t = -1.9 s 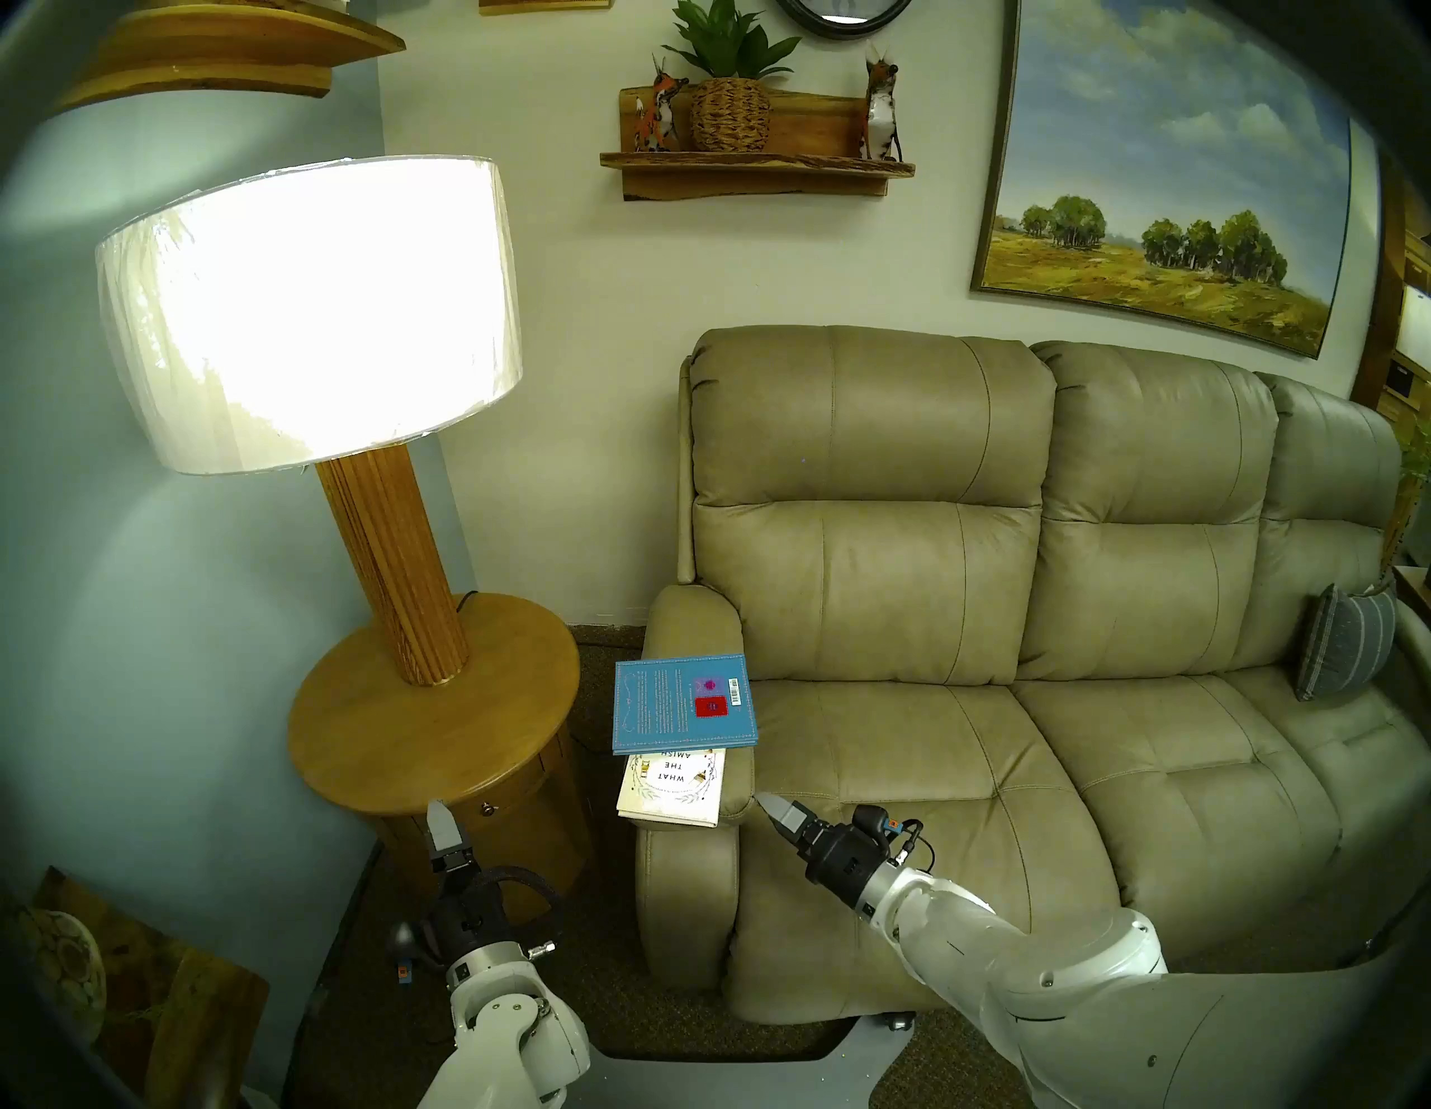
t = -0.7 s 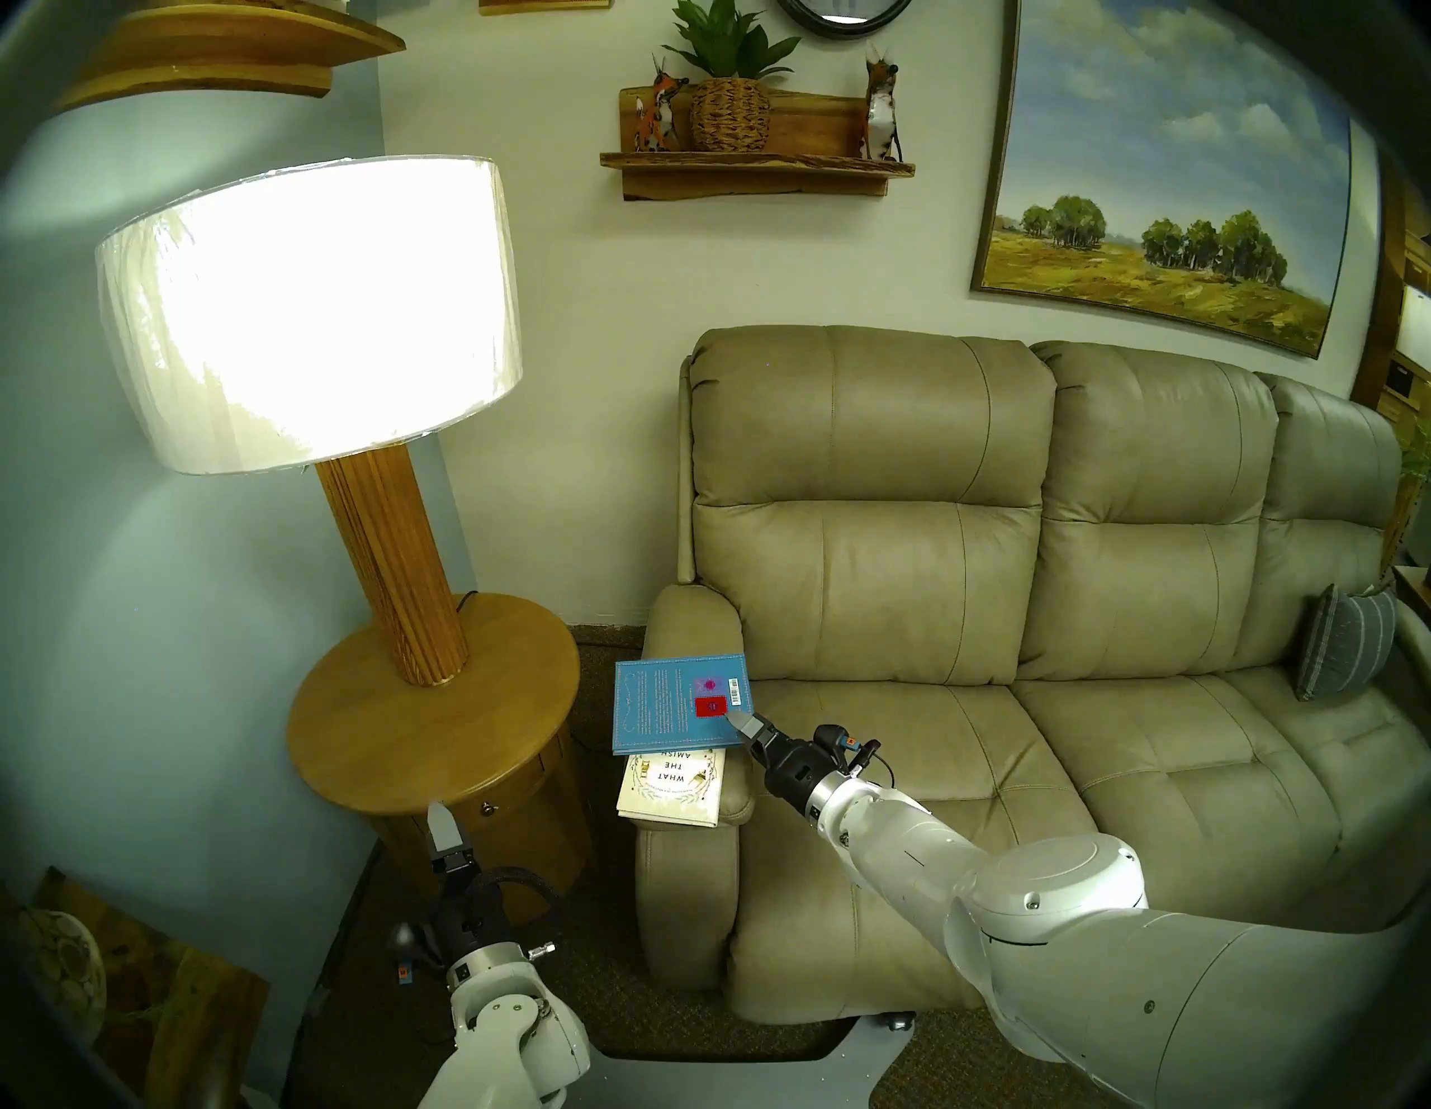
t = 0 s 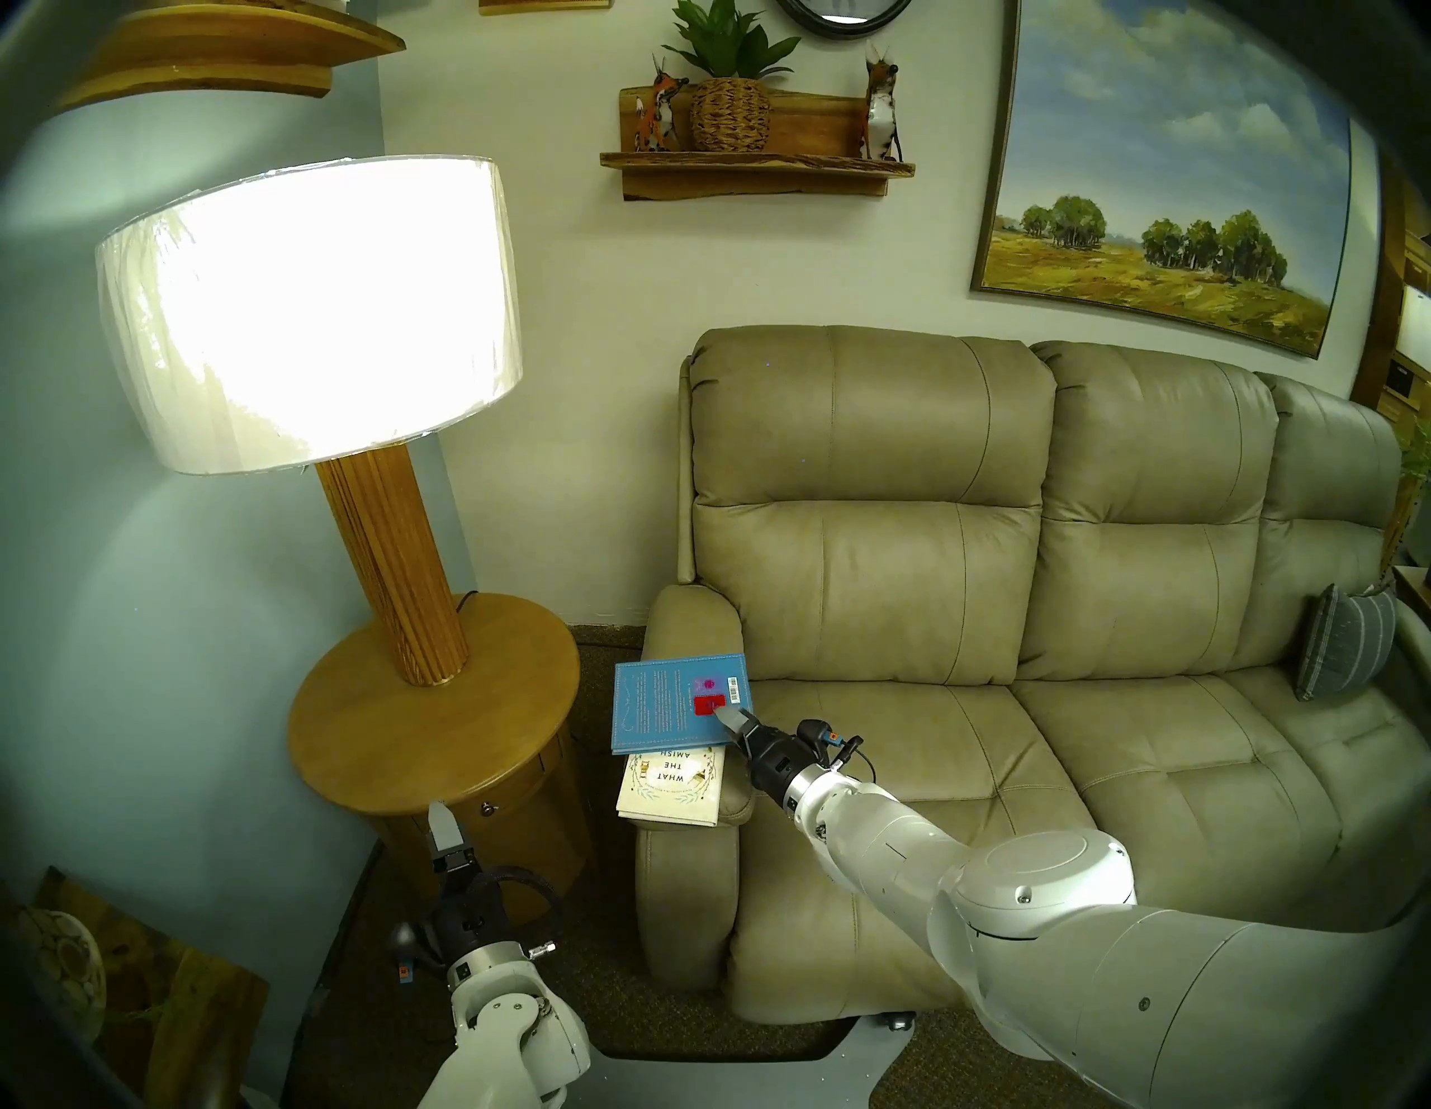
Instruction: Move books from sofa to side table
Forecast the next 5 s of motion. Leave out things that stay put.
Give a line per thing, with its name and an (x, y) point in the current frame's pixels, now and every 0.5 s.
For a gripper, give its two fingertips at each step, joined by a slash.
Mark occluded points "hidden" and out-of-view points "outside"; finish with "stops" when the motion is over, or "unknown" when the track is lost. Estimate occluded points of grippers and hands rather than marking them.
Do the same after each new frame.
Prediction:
blue book: (682, 702) (682, 700) (695, 696) (690, 689) (643, 704) (603, 726) (572, 756) (547, 754) (523, 745) (463, 720) (454, 753)
robot's left gripper: (440, 846)/(434, 804) (440, 845)/(434, 804) (440, 845)/(434, 803) (444, 842)/(437, 801) (488, 836)/(480, 797) (510, 831)/(500, 792) (513, 827)/(504, 788) (506, 805)/(497, 767) (450, 752)/(442, 738) (400, 738)/(390, 722) (390, 781)/(381, 763)
robot's right gripper: (734, 735)/(713, 707) (732, 722)/(729, 717) (746, 727)/(743, 724) (746, 710)/(746, 706) (707, 714)/(707, 710) (660, 747)/(659, 743) (635, 773)/(635, 770) (621, 796)/(621, 793) (628, 807)/(627, 786) (687, 831)/(691, 812) (720, 861)/(725, 840)

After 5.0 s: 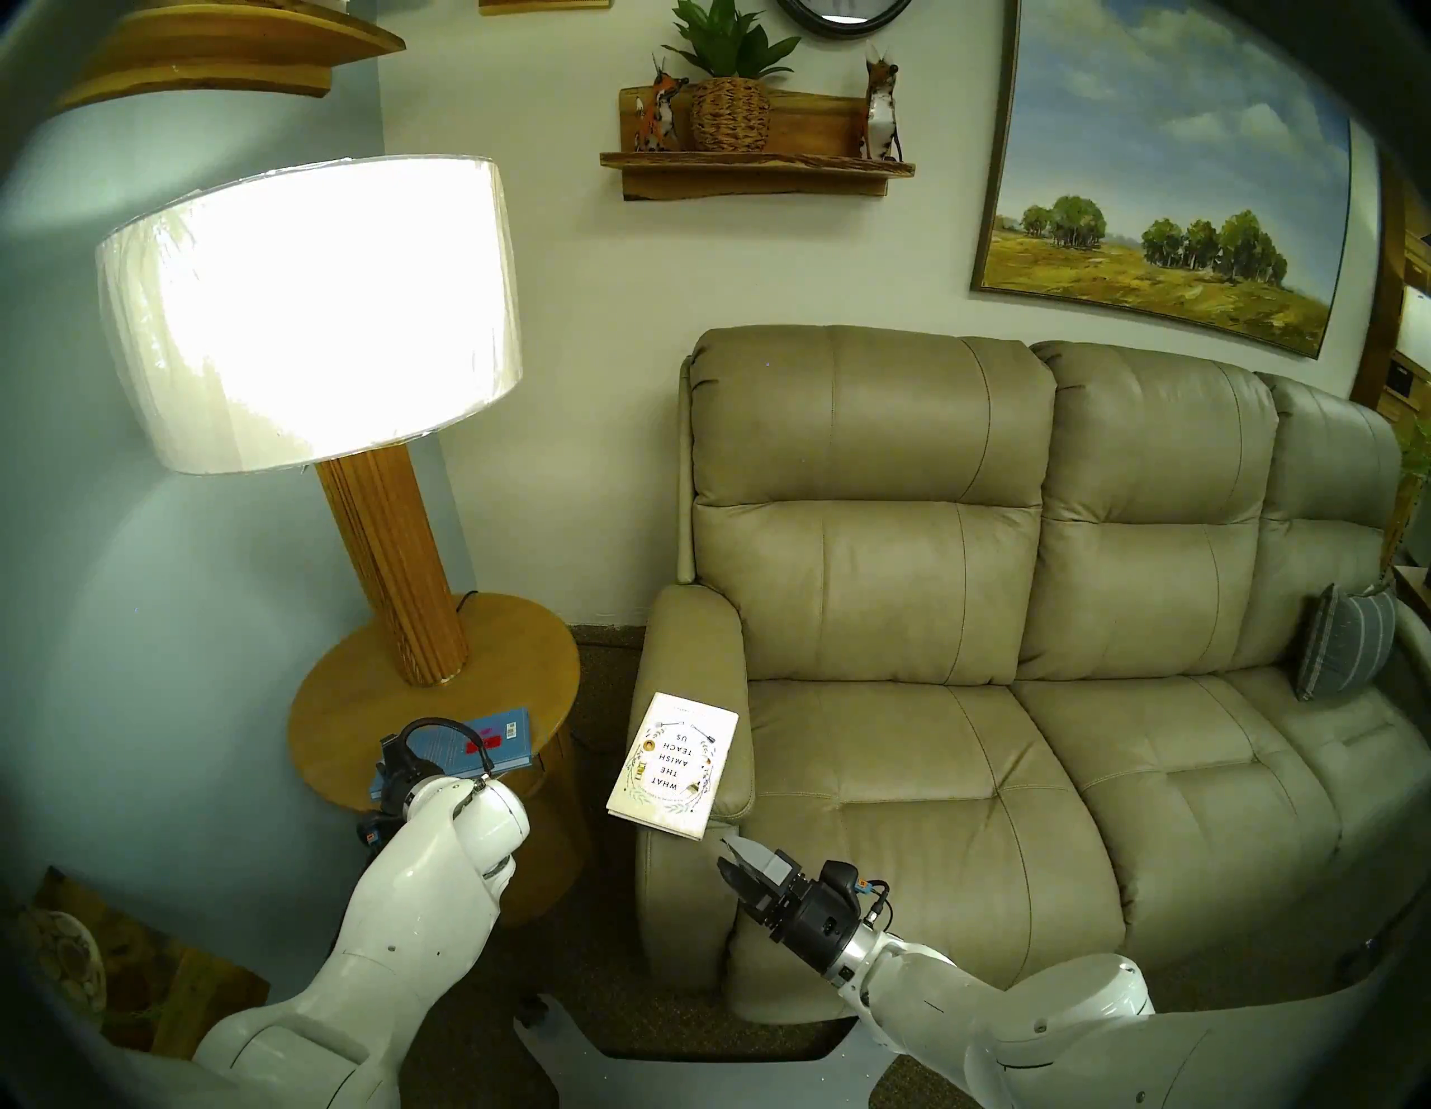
blue book: (454, 753) (440, 729) (458, 724) (472, 738) (475, 740) (478, 742) stops
robot's left gripper: (390, 781)/(381, 763) (385, 756)/(375, 738) (412, 754)/(388, 705) (434, 783)/(406, 735) (432, 776)/(396, 731) (436, 757)/(401, 713) (459, 799)/(421, 753) (462, 794)/(423, 748) (464, 787)/(441, 734) (430, 814)/(416, 763) (402, 826)/(389, 778)
robot's right gripper: (720, 861)/(725, 840) (719, 862)/(726, 840) (724, 859)/(729, 837) (727, 857)/(732, 836) (724, 858)/(728, 838) (721, 859)/(725, 839) (719, 861)/(723, 842) (720, 864)/(724, 846) (746, 839)/(744, 820) (727, 817)/(712, 794) (703, 811)/(684, 785)

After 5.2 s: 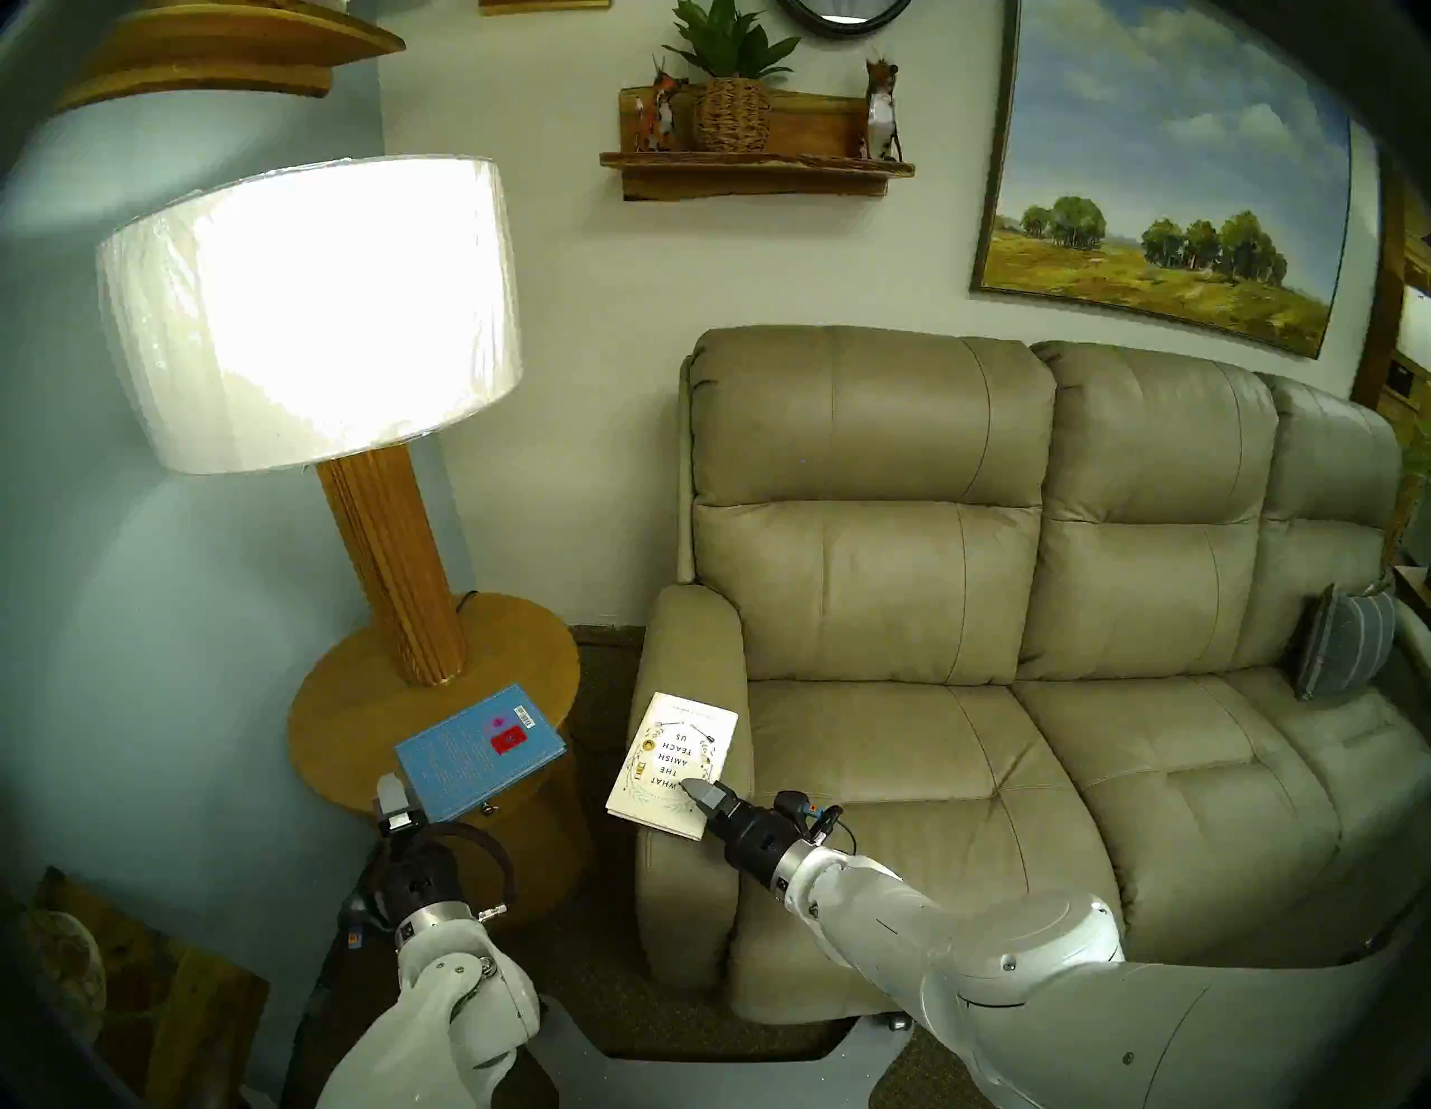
cream book with wreath cover: (673, 765) (662, 758) (657, 738) (613, 731) (588, 754) (563, 776) (525, 777) (468, 746) (458, 747) (466, 749) (468, 755)
robot's left gripper: (400, 825)/(385, 778) (401, 823)/(383, 780) (429, 833)/(410, 791) (484, 856)/(466, 816) (511, 842)/(496, 802) (521, 814)/(505, 774) (482, 788)/(475, 774) (421, 754)/(411, 738) (422, 773)/(414, 755) (437, 774)/(426, 753) (436, 795)/(409, 748)
robot's right gripper: (700, 809)/(682, 782) (682, 793)/(678, 785) (677, 773)/(676, 769) (635, 766)/(633, 763) (599, 804)/(597, 802) (585, 828)/(583, 826) (611, 820)/(600, 807) (683, 829)/(676, 816) (717, 840)/(715, 826) stops

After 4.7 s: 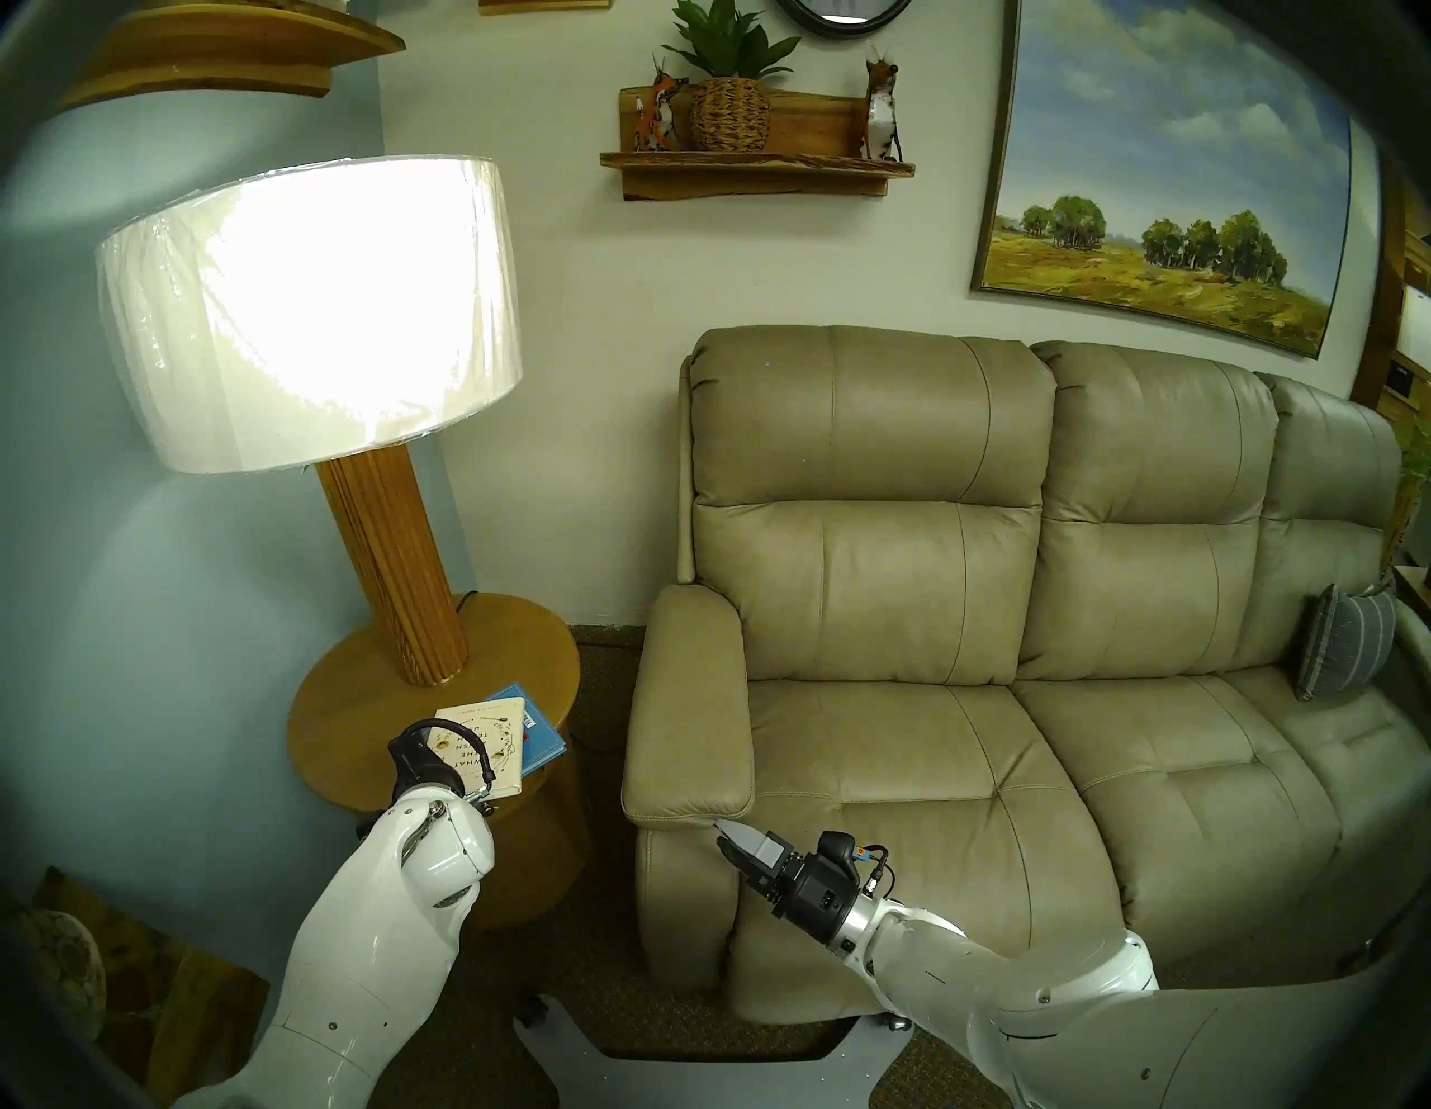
robot's left gripper: (441, 791)/(417, 744) (431, 798)/(405, 753) (411, 827)/(384, 783) (396, 819)/(370, 776) (388, 806)/(358, 756) (380, 845)/(347, 794) (436, 860)/(417, 807) (439, 875)/(434, 828) (448, 840)/(438, 799) (448, 834)/(434, 801) (448, 828)/(431, 798)
robot's right gripper: (719, 840)/(717, 825) (719, 839)/(718, 824) (719, 839)/(717, 825) (722, 840)/(721, 826) (725, 843)/(724, 829) (733, 849)/(733, 835) (749, 843)/(748, 828) (764, 837)/(759, 823) stops

